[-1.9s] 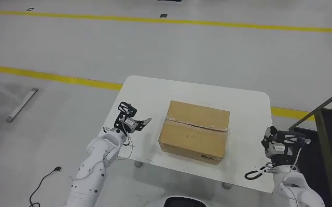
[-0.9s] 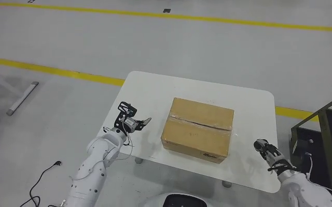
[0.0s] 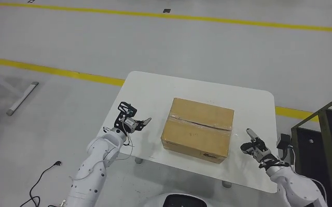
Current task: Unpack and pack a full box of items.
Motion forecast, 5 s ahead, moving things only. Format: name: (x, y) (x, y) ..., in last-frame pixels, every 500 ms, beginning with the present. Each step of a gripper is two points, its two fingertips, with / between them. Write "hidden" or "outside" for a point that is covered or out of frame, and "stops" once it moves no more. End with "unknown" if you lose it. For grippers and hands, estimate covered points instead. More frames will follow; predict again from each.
clear packing tape strip: (201, 124) (201, 124) (196, 121) (193, 119) (192, 119) (192, 119) (192, 119) (192, 119) (191, 119) (189, 119) (189, 118)
right gripper: (242, 148)/(247, 129) (233, 137)/(235, 133) (217, 118)/(220, 114) (210, 109)/(212, 104) (209, 108)/(212, 103) (209, 108)/(212, 103) (209, 108)/(212, 103) (209, 110)/(210, 102) (212, 115)/(210, 100) (212, 124)/(207, 110) (205, 108)/(204, 101)

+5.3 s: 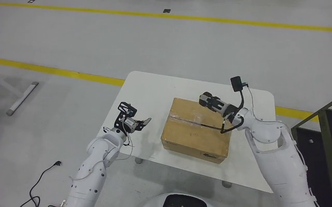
clear packing tape strip: (189, 117) (188, 119) (188, 119) (188, 119) (187, 119) (186, 113) (181, 104) (174, 99) (167, 99) stops
left gripper: (151, 118)/(130, 105) (151, 118)/(130, 105) (151, 118)/(130, 105) (151, 118)/(130, 105) (151, 118)/(130, 105) (151, 118)/(130, 105) (151, 118)/(130, 105) (154, 118)/(133, 104) (161, 118)/(140, 103) (165, 117)/(146, 103) (169, 114)/(151, 102)
right gripper: (200, 99)/(202, 95) (202, 96)/(203, 92) (201, 115)/(211, 106) (194, 120)/(205, 108) (194, 119)/(200, 113) (196, 104)/(198, 99) (190, 91)/(191, 86) (177, 83)/(179, 79) (162, 82)/(164, 78) (158, 82)/(160, 78) (159, 83)/(161, 79)

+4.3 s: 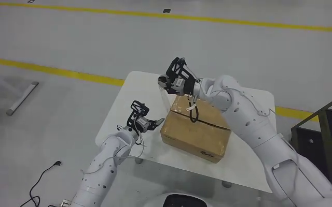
clear packing tape strip: (164, 98) (165, 99) (165, 99) (163, 100) (159, 100) (156, 101) (156, 102) (157, 103) stops
left gripper: (164, 119)/(144, 103) (168, 115)/(149, 103) (172, 112)/(154, 102) (169, 109)/(155, 102) (163, 106)/(154, 102) (156, 104)/(153, 102) (156, 105)/(147, 100) (158, 107)/(139, 97) (154, 104)/(143, 98) (151, 103)/(145, 100) (154, 108)/(137, 100)
right gripper: (158, 82)/(160, 78) (159, 82)/(161, 78) (159, 83)/(161, 79) (161, 84)/(166, 78) (164, 84)/(175, 76) (166, 85)/(184, 74) (173, 95)/(192, 84) (179, 107)/(199, 96) (183, 110)/(202, 99) (187, 111)/(205, 100) (194, 102)/(208, 93)

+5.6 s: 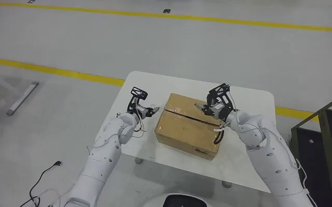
clear packing tape strip: (156, 106) (156, 106) (156, 106) (155, 106) (153, 105) (150, 105) (148, 106) (147, 107) stops
left gripper: (159, 108)/(138, 98) (159, 105)/(138, 97) (158, 106)/(143, 100) (157, 107)/(149, 103) (148, 104)/(143, 101) (140, 100)/(137, 98) (134, 101)/(129, 100) (131, 102)/(121, 100) (129, 101)/(112, 95) (126, 98)/(105, 91) (123, 95)/(101, 89)
right gripper: (195, 104)/(210, 95) (196, 103)/(209, 95) (196, 103)/(207, 95) (196, 102)/(205, 95) (193, 106)/(199, 101) (190, 110)/(193, 107) (191, 115)/(193, 111) (192, 118)/(195, 114) (195, 119)/(198, 115) (197, 121)/(199, 116) (198, 120)/(201, 115)

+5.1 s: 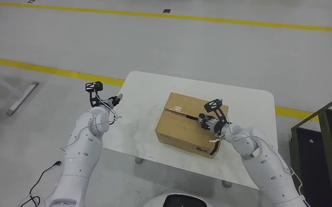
left gripper: (122, 94)/(100, 88) (159, 99)/(136, 92) (179, 108)/(158, 95) (184, 109)/(166, 95) (187, 114)/(174, 97) (189, 120)/(181, 98) (187, 111)/(182, 96) (185, 105)/(182, 100) (179, 103)/(176, 99) (178, 98)/(171, 91) (183, 91)/(170, 78)
right gripper: (199, 120)/(201, 114) (221, 100)/(225, 96) (231, 106)/(235, 103) (238, 118)/(241, 114) (239, 128)/(243, 123) (234, 129)/(238, 125) (236, 129)/(239, 125) (242, 119)/(246, 116) (246, 112)/(251, 110) stops

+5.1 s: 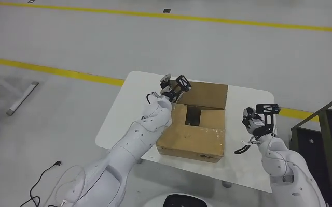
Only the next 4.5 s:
left gripper: (184, 90)/(170, 75) (184, 93)/(170, 78) (184, 92)/(169, 77) (186, 92)/(172, 75) (188, 96)/(176, 75) (191, 110)/(179, 89) (192, 117)/(182, 96) (197, 129)/(191, 106) (201, 139)/(198, 115) (201, 141)/(199, 117)
right gripper: (245, 110)/(249, 108) (235, 104)/(239, 101) (220, 100)/(223, 97) (226, 93)/(230, 90) (239, 89)/(244, 86) (251, 102)/(257, 100) (240, 104)/(245, 102) (238, 106)/(243, 103) stops

